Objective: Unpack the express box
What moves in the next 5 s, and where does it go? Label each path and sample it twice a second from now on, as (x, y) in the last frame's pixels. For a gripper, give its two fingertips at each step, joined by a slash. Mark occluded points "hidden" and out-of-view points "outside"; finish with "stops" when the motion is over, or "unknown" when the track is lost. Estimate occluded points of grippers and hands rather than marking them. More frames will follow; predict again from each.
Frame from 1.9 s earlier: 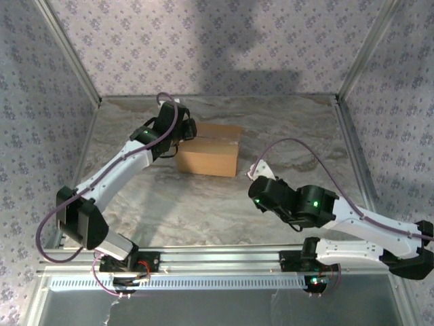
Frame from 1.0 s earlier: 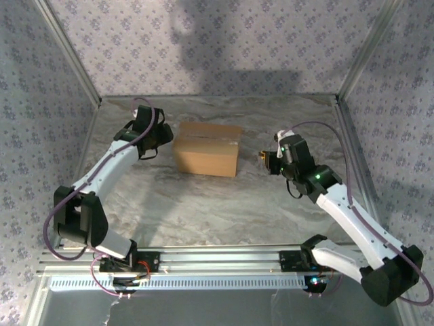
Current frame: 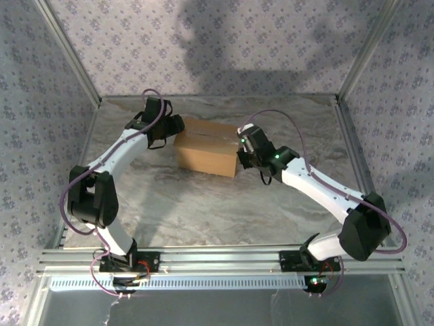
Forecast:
brown cardboard box: (207, 147) (204, 152) (200, 158) stops
yellow and black utility knife: hidden hidden hidden hidden (258, 177) (259, 177) (257, 177) (251, 169) (239, 140) (227, 130) (221, 124)
robot's left gripper: (167, 130)/(180, 125) (168, 130)/(181, 125) (168, 131)/(181, 126) (169, 132)/(181, 128) (161, 132)/(174, 128) (157, 131)/(170, 127) (158, 151)/(172, 147) (175, 155)/(190, 152) (189, 143)/(202, 140) (205, 140)/(216, 138) (205, 126)/(215, 123)
robot's right gripper: (243, 153)/(247, 152) (236, 165)/(240, 163) (226, 180)/(230, 177) (229, 182)/(233, 180) (255, 180)/(259, 179) (260, 180)/(264, 180) (257, 180)/(260, 180) (254, 173)/(258, 173) (243, 145)/(246, 145) (230, 133)/(232, 133) (226, 130)/(228, 130)

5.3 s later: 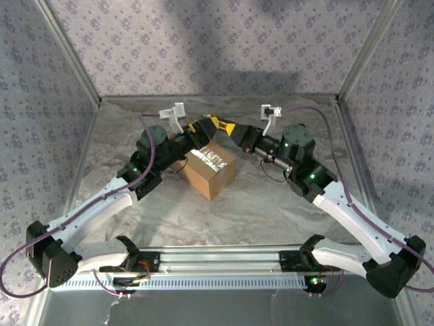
yellow and black utility knife: (222, 122) (221, 120) (219, 116) (218, 117) (214, 123) (211, 129) (210, 135) (210, 137) (207, 138) stops
robot's left gripper: (208, 123)/(217, 120) (208, 117)/(215, 114) (209, 114)/(214, 112) (208, 108)/(209, 107) (207, 114)/(208, 113) (204, 123)/(205, 122) (201, 125)/(202, 124) (197, 128)/(198, 127) (197, 131)/(198, 130) stops
robot's right gripper: (228, 127)/(230, 128) (227, 125)/(229, 126) (225, 123)/(227, 124) (225, 120)/(227, 121) (224, 127)/(228, 129) (222, 137)/(232, 140) (216, 147)/(232, 147) (211, 154)/(231, 148) (211, 150)/(230, 144) (210, 150)/(226, 144) (208, 150)/(227, 143)

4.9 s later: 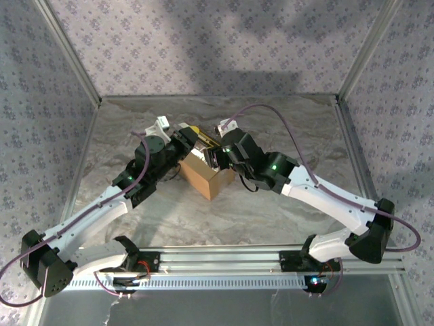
yellow and black utility knife: (206, 139) (205, 138) (205, 138) (205, 139) (213, 144) (222, 148) (226, 152) (226, 154) (224, 153) (224, 151) (221, 152)
robot's left gripper: (195, 131)/(196, 130) (194, 131)/(195, 130) (194, 131)/(195, 130) (194, 132)/(195, 130) (192, 137)/(196, 132) (189, 142)/(194, 135) (196, 148)/(202, 141) (212, 150)/(220, 141) (217, 149)/(223, 142) (222, 139)/(223, 137) (218, 146)/(219, 144)
robot's right gripper: (209, 150)/(226, 143) (209, 151)/(225, 146) (209, 151)/(225, 145) (210, 154)/(221, 149) (214, 156)/(224, 151) (222, 157)/(231, 153) (232, 163)/(242, 160) (228, 166)/(237, 161) (224, 165)/(233, 161) (223, 164)/(232, 159) (228, 154)/(245, 150)

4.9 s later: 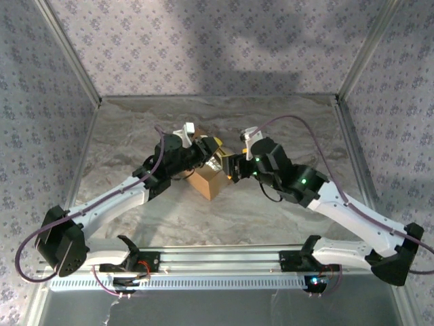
yellow and black utility knife: (222, 152) (216, 152) (215, 151) (215, 150) (214, 149) (219, 152) (226, 157) (233, 161) (236, 167) (238, 173) (240, 179)
robot's left gripper: (219, 145)/(220, 143) (214, 143)/(215, 141) (212, 144)/(213, 142) (212, 141)/(213, 139) (212, 141)/(213, 139) (212, 141)/(213, 139) (209, 146)/(216, 136) (197, 151)/(205, 141) (182, 151)/(193, 141) (184, 151)/(195, 142) (188, 152)/(198, 143)
robot's right gripper: (225, 158)/(243, 152) (221, 158)/(238, 155) (216, 162)/(232, 159) (216, 163)/(230, 161) (215, 164)/(228, 161) (216, 165)/(224, 163) (222, 160)/(231, 159) (237, 167)/(247, 165) (245, 189)/(255, 185) (249, 195)/(259, 191) (245, 198)/(255, 195)

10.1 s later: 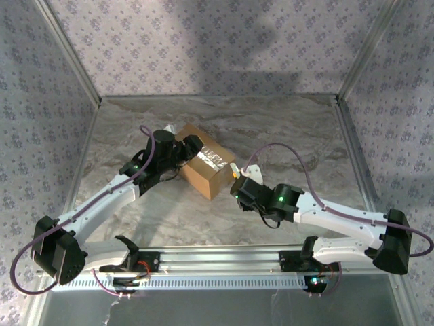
robot's left gripper: (191, 152)/(201, 143) (191, 152)/(201, 143) (191, 152)/(201, 143) (168, 138)/(179, 128) (158, 125)/(168, 116) (167, 126)/(176, 120) (171, 130)/(180, 125) (175, 128)/(183, 123) (178, 126)/(186, 122) stops

